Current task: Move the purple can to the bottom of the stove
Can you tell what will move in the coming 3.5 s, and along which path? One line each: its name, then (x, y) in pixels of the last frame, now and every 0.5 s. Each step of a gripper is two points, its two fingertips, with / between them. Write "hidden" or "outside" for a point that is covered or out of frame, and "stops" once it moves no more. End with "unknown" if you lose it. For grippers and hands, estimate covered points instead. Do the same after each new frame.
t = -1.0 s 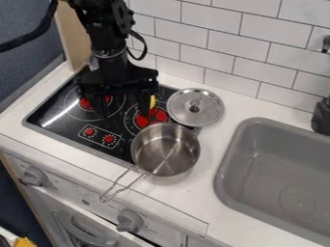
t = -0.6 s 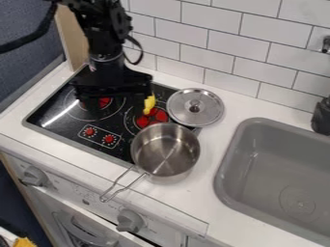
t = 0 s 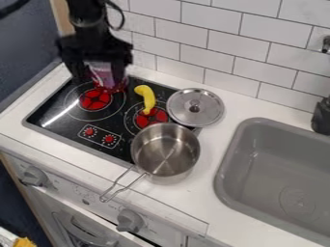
purple can: (109, 71) (109, 71) (109, 71) (109, 71) (103, 74) (91, 82) (80, 94) (66, 110)
black robot gripper: (79, 80)/(119, 82) (100, 54)/(130, 62) (113, 40)/(139, 51) (121, 50)/(144, 61) (117, 58)/(140, 70) (98, 66)/(121, 78) (81, 79)/(105, 91) (66, 92)/(93, 105)

